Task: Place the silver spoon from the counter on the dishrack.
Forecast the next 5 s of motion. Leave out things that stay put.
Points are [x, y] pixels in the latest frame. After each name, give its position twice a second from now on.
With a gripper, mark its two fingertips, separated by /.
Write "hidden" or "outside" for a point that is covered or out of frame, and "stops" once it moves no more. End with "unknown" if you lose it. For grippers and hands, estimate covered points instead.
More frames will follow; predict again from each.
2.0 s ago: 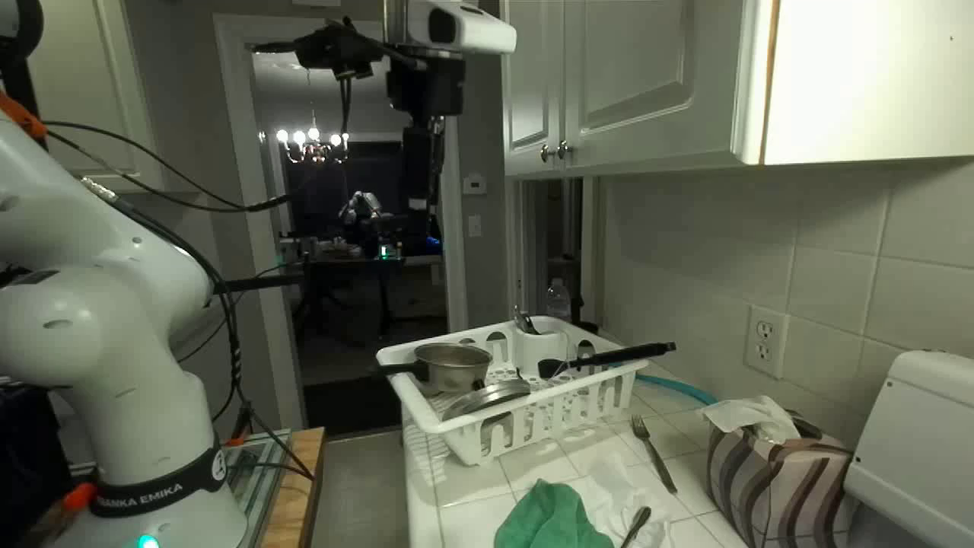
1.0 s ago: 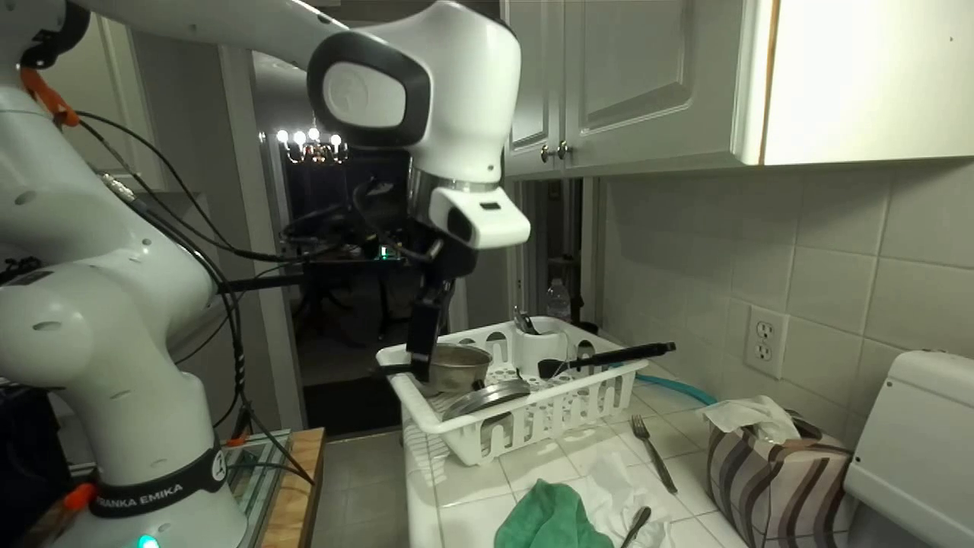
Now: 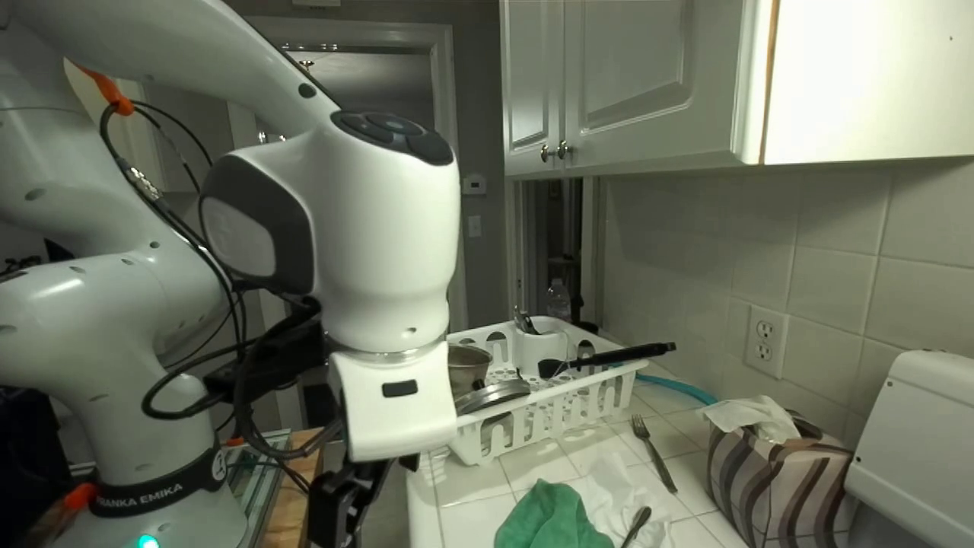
silver spoon: [633, 531] [633, 531] hidden hidden hidden hidden hidden hidden [624, 536] [563, 542] [543, 518]
gripper: [346, 546]/[404, 473] outside outside outside outside outside outside outside outside outside/[527, 546] [520, 511]/[521, 507]

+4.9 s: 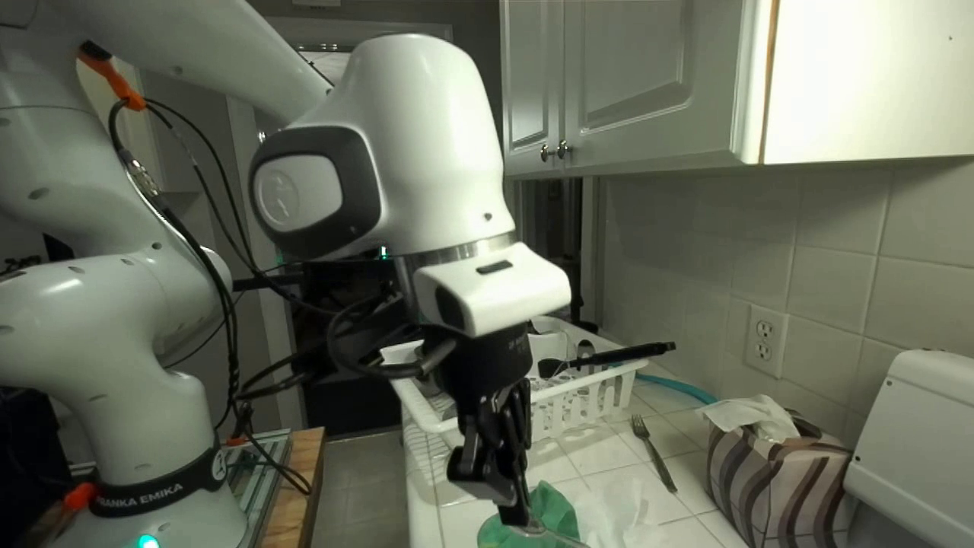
silver spoon: [545, 536] [526, 406] [476, 346] [517, 330] [559, 300] [577, 279] [571, 280] [544, 290] [539, 309] [552, 320] [574, 320]
gripper: [516, 524]/[518, 520] [511, 388]/[512, 386] [467, 315]/[467, 314] [489, 308]/[488, 307] [590, 246]/[588, 247] [588, 227]/[586, 228] [589, 226]/[587, 227] [531, 253]/[530, 254] [498, 276]/[497, 277] [570, 272]/[568, 273] [574, 279]/[572, 280]

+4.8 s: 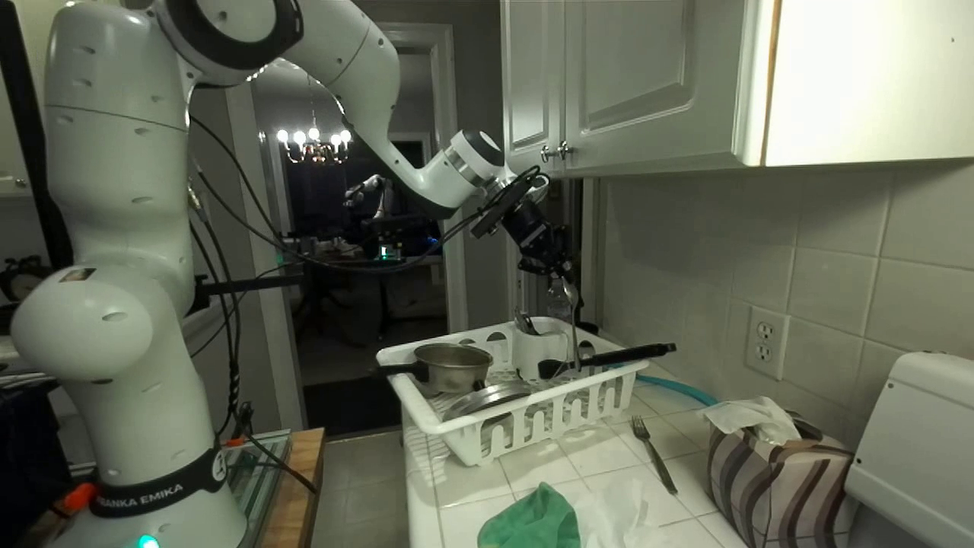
silver spoon: [574, 321] [573, 319] [573, 317] [572, 316] [567, 322] [563, 329] [559, 335] [566, 338] [577, 336] [599, 330] [609, 329]
white plastic dish rack: [513, 390] [513, 390] [513, 390] [512, 390] [506, 393] [499, 396] stops
gripper: [575, 280]/[573, 282] [577, 275]/[575, 276] [572, 277]/[570, 279] [574, 276]/[573, 277] [576, 283]/[575, 284] [568, 293]/[567, 293] [565, 303]/[564, 304] [565, 303]/[564, 303] [581, 304]/[579, 304] [595, 298]/[594, 298] [595, 296]/[595, 296]

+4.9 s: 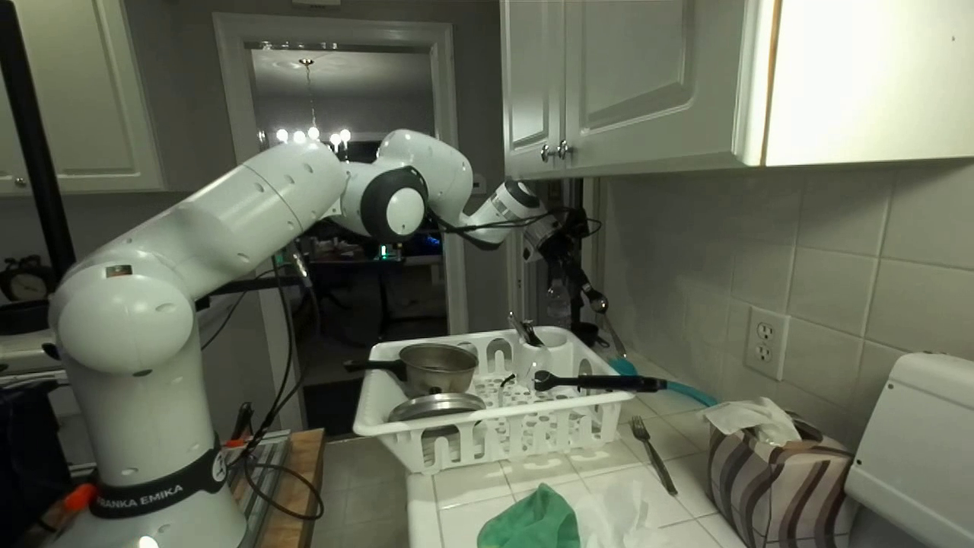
silver spoon: [612, 332] [603, 322] [595, 312] [588, 306] [584, 306] [574, 305] [564, 305] [566, 305] stops
gripper: [597, 297]/[597, 297] [587, 302]/[587, 301] [583, 292]/[583, 291] [575, 282]/[574, 281] [572, 280]/[572, 280] [562, 287]/[562, 286] [550, 285]/[549, 284] [552, 283]/[552, 283] [561, 279]/[560, 279] stops

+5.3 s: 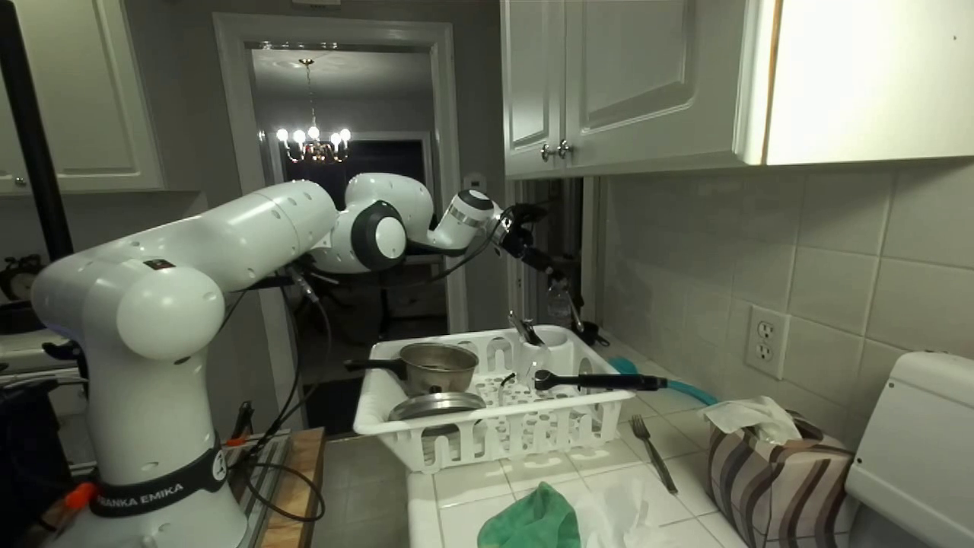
silver spoon: [574, 307] [574, 307] [570, 307] [558, 309] [557, 310] [556, 316] stops
gripper: [562, 275]/[561, 275] [562, 275]/[561, 275] [565, 274]/[564, 274] [556, 278]/[555, 279] [558, 278]/[557, 278] [553, 281]/[551, 282] [560, 278]/[544, 286] [571, 278]/[545, 280] [542, 277]/[514, 265] [530, 289]/[493, 271] [522, 307]/[481, 284]

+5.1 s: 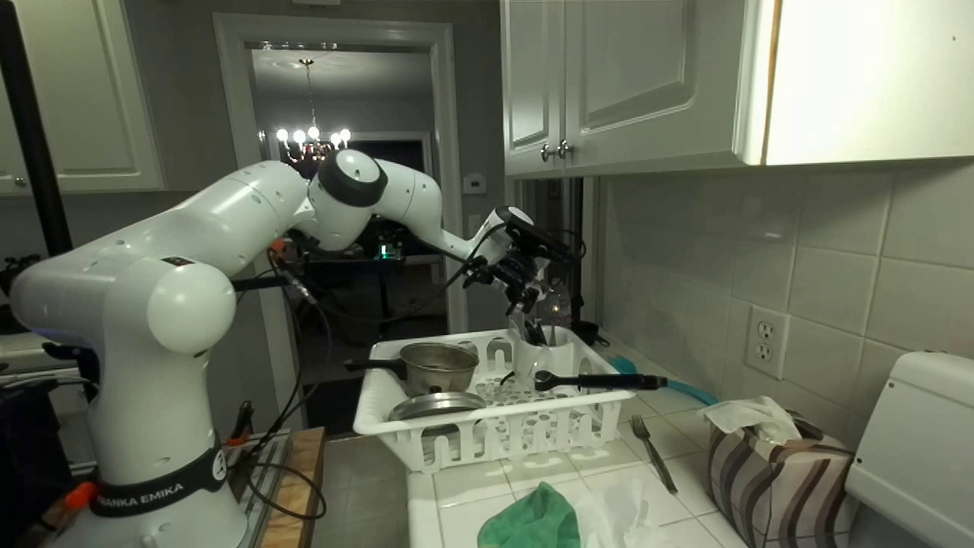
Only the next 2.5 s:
gripper: [509, 308]/[468, 284] [435, 309]/[401, 286] [364, 311]/[344, 288] [364, 306]/[344, 286] [352, 280]/[338, 270] [311, 258]/[303, 265]

